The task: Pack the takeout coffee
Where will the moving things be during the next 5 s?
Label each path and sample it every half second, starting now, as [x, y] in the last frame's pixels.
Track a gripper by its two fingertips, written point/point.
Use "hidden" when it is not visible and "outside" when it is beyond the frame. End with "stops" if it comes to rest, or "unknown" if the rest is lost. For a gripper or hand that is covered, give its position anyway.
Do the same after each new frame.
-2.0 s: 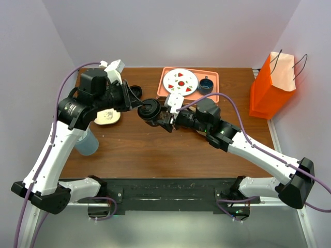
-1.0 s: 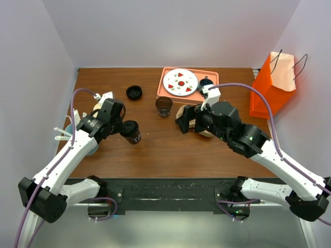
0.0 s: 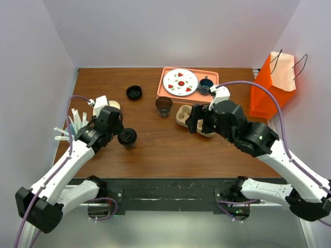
orange paper bag: [273, 86] [273, 86] [273, 86] [273, 86] [272, 86] [272, 86] [271, 84] [271, 80] [241, 53] [198, 79] [177, 119]
robot's left gripper: [109, 128]/[118, 125] [113, 117]/[131, 113] [118, 124]/[135, 124] [125, 124]/[140, 124] [128, 121]/[142, 122] [129, 121]/[143, 120] [132, 120]/[145, 120] [132, 120]/[145, 120] [125, 112]/[139, 111] [100, 96]/[120, 92] [121, 92]/[137, 91]
robot's right gripper: [186, 121]/[205, 118] [218, 77]/[234, 81] [252, 72]/[268, 76] [263, 70]/[277, 72] [266, 70]/[283, 71] [258, 76]/[271, 76] [262, 74]/[271, 74] [267, 70]/[267, 70] [234, 45]/[234, 45] [216, 89]/[216, 89] [195, 117]/[195, 117]

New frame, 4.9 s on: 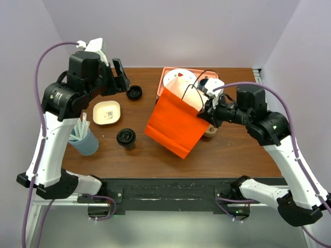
orange paper bag: [179, 117] [172, 124] [168, 132] [169, 136] [170, 136] [167, 136] [166, 139] stops
robot's left gripper: [112, 85]/[130, 82] [132, 95]/[146, 95] [135, 102]/[148, 102] [128, 114]/[141, 115] [131, 127]/[142, 127] [137, 127]/[140, 127] [139, 124]/[142, 124] [134, 125]/[143, 125] [129, 124]/[142, 125] [127, 125]/[140, 127] [125, 126]/[138, 128]
robot's right gripper: [198, 114]/[198, 114] [187, 120]/[187, 120] [180, 134]/[181, 129] [183, 127]/[188, 119] [205, 93]/[212, 94] [209, 110]/[218, 110] [198, 114]/[205, 114] [196, 110]/[206, 113] [196, 113]/[206, 116] [195, 115]/[205, 119] [195, 117]/[203, 120]

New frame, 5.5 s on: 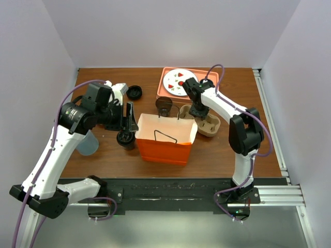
cardboard cup carrier: [199, 120] [200, 117] [201, 117] [201, 117] [202, 89] [194, 80] [172, 99] [164, 106] [165, 110] [170, 121] [172, 125]
robot's left gripper: [124, 127]/[137, 128] [124, 127]/[137, 128] [123, 127]/[137, 128] [124, 127]/[137, 128] [125, 123]/[138, 123] [128, 121]/[139, 122] [131, 123]/[139, 123] [133, 125]/[139, 125] [132, 127]/[140, 126] [132, 129]/[138, 129] [132, 130]/[137, 130]
robot's right gripper: [197, 116]/[203, 119] [198, 113]/[203, 115] [199, 116]/[204, 118] [199, 114]/[204, 115] [201, 85]/[206, 86] [201, 72]/[205, 74] [172, 100]/[174, 102] [166, 103]/[169, 106] [167, 106]/[169, 109] [176, 119]/[178, 122] [176, 123]/[179, 125]

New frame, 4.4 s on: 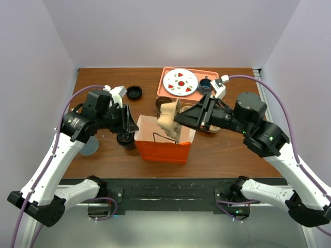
orange paper bag: [164, 139] [164, 139] [164, 139] [164, 138] [164, 138] [169, 138] [172, 140] [174, 144] [175, 146] stops
cardboard cup carrier: [170, 120] [172, 125] [167, 121] [167, 116] [169, 120] [173, 122] [177, 126] [176, 131] [173, 133] [171, 138] [172, 135]
robot's left gripper: [132, 128]/[138, 128] [132, 130]/[137, 130] [133, 132]/[138, 132] [133, 132]/[138, 132] [133, 132]/[138, 132] [137, 131]/[141, 131] [133, 130]/[141, 129] [138, 124]/[144, 123] [141, 128]/[146, 128] [142, 130]/[145, 130] [142, 131]/[145, 131]
robot's right gripper: [174, 117]/[176, 120] [178, 123]/[180, 125] [168, 118]/[172, 120] [169, 112]/[173, 114] [171, 116]/[175, 119] [174, 116]/[179, 118] [174, 120]/[179, 122] [173, 126]/[178, 127] [171, 128]/[176, 129] [168, 134]/[173, 134] [169, 130]/[174, 130]

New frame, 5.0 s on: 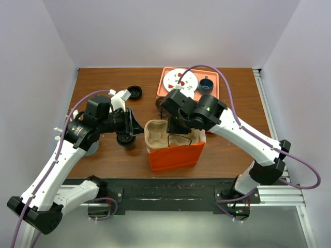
orange paper bag: [175, 147] [176, 147] [180, 146] [185, 145] [180, 146] [184, 145] [184, 147] [184, 147] [182, 146] [174, 146] [172, 145]
cardboard cup carrier: [172, 135] [174, 136] [179, 135] [182, 137] [178, 137] [182, 141] [181, 152] [181, 152] [180, 152] [173, 150] [171, 150]
robot's left gripper: [142, 131]/[145, 131] [142, 131]/[145, 131] [142, 132]/[144, 132] [141, 131]/[145, 131] [139, 132]/[143, 132] [139, 132]/[144, 132] [139, 127]/[145, 127] [148, 134]/[155, 135] [154, 130]/[154, 130] [146, 129]/[147, 129] [124, 120]/[141, 119]
robot's right gripper: [169, 130]/[174, 130] [170, 130]/[175, 131] [181, 128]/[186, 129] [181, 132]/[186, 133] [178, 134]/[183, 134] [176, 135]/[188, 135] [176, 128]/[190, 129] [165, 116]/[177, 116] [173, 115]/[186, 114] [176, 117]/[189, 116] [173, 111]/[186, 109]

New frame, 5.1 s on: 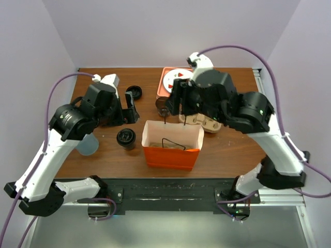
black lidded coffee cup: [127, 139] [127, 139] [127, 139] [127, 139] [127, 139] [128, 139] [130, 123] [132, 103] [133, 83] [163, 89] [205, 104]
orange paper bag: [172, 145] [172, 145] [172, 145] [172, 145] [172, 145] [172, 145] [166, 145] [160, 144] [153, 143] stops
cardboard cup carrier: [171, 150] [171, 150] [171, 150] [171, 150] [171, 150] [171, 150] [166, 149] [160, 149] [155, 148] stops
robot's left gripper: [117, 118]/[138, 116] [96, 128]/[115, 125] [111, 133]/[124, 128] [117, 139]/[121, 136] [118, 146]/[123, 141] [121, 141]/[122, 141] [122, 124]/[122, 124] [122, 107]/[122, 107] [122, 85]/[122, 85] [151, 82]/[151, 82] [196, 103]/[196, 103]
robot's right gripper: [165, 102]/[179, 100] [130, 107]/[143, 101] [171, 100]/[184, 97] [189, 103]/[202, 101] [191, 109]/[204, 106] [195, 114]/[208, 112] [198, 133]/[211, 133] [198, 140]/[202, 140] [178, 138]/[180, 138] [176, 131]/[189, 132] [225, 137]/[234, 138]

